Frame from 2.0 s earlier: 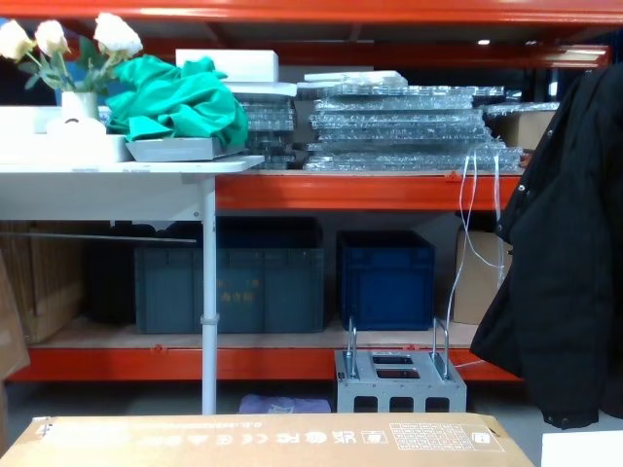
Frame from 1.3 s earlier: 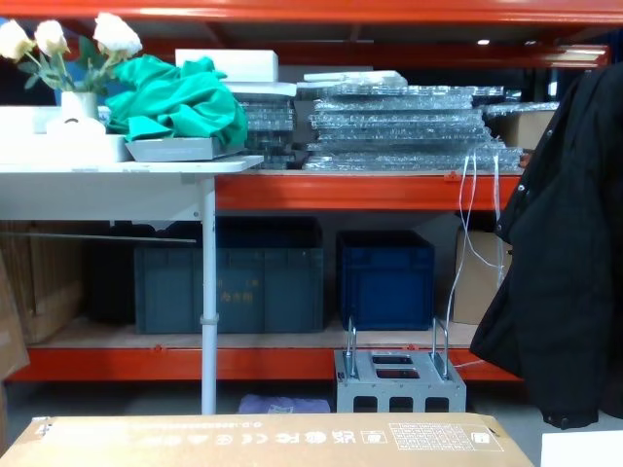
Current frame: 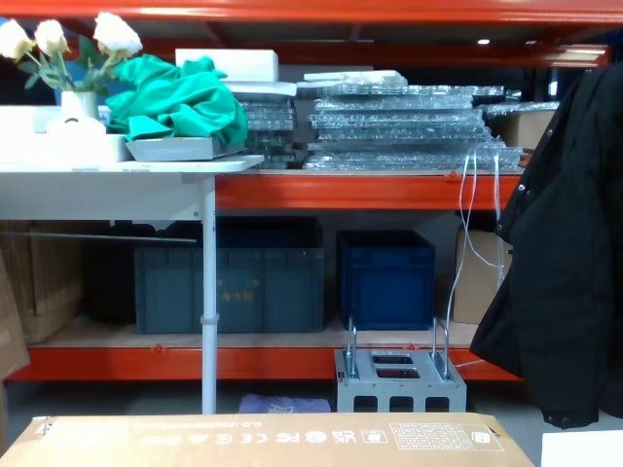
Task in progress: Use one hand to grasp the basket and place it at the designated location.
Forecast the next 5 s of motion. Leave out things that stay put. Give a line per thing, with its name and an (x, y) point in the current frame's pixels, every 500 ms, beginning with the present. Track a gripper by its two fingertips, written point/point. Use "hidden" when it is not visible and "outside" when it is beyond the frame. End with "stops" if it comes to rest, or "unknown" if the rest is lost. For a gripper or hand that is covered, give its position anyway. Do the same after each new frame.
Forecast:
clear plastic basket with red-brown handle: hidden hidden hidden hidden hidden hidden hidden hidden hidden (617, 195) (608, 259)

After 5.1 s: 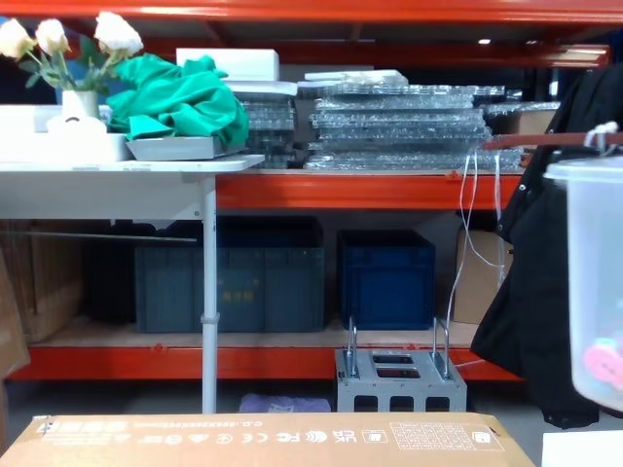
clear plastic basket with red-brown handle: (605, 280) (576, 309) (535, 350) (471, 391) (398, 417) (347, 437) (338, 454) hidden hidden hidden hidden
black two-finger gripper: outside outside outside (594, 302)/(610, 330) (530, 390)/(566, 416) (473, 445)/(505, 452) (446, 465)/(476, 465) (456, 465)/(485, 465) (477, 465)/(506, 465) (467, 465)/(545, 465) (500, 448)/(589, 465)

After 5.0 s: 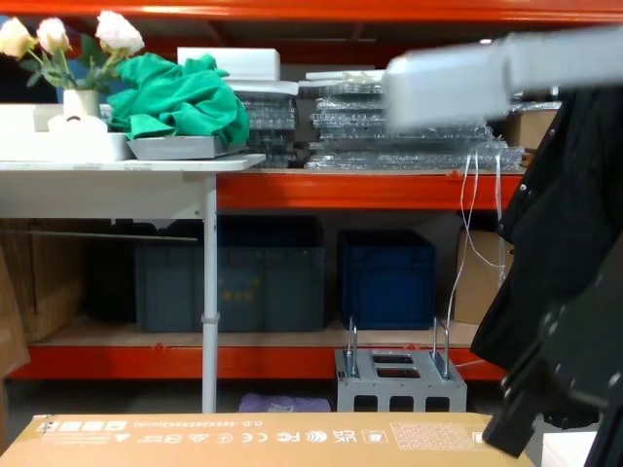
clear plastic basket with red-brown handle: hidden hidden hidden hidden hidden hidden hidden hidden hidden (320, 462) (340, 440)
black two-finger gripper: (500, 448)/(589, 465) (540, 310)/(609, 390) (529, 296)/(595, 380) (486, 347)/(548, 438) (457, 395)/(518, 463) (436, 440)/(498, 465) (427, 465)/(483, 465) (435, 465)/(475, 465) (453, 465)/(485, 465) (474, 465)/(503, 465) (489, 465)/(521, 465)

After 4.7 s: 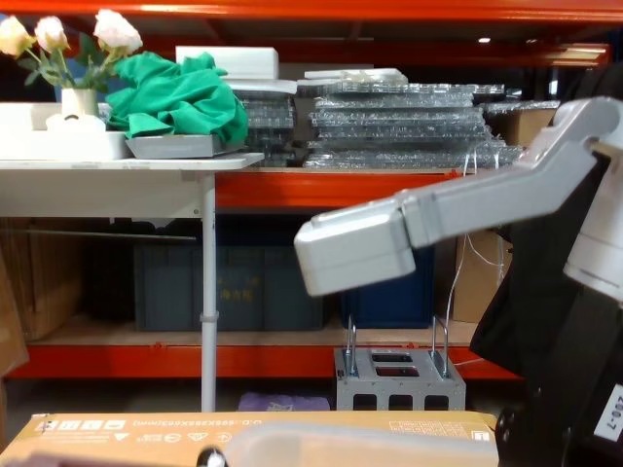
clear plastic basket with red-brown handle: (346, 457) (336, 428) (428, 388) (509, 351) (546, 333) (572, 318) (599, 304) (620, 292) hidden hidden hidden
black two-finger gripper: (477, 465)/(506, 465) (496, 465)/(531, 465) (566, 383)/(582, 399) (621, 316)/(621, 345) outside outside outside outside outside outside outside

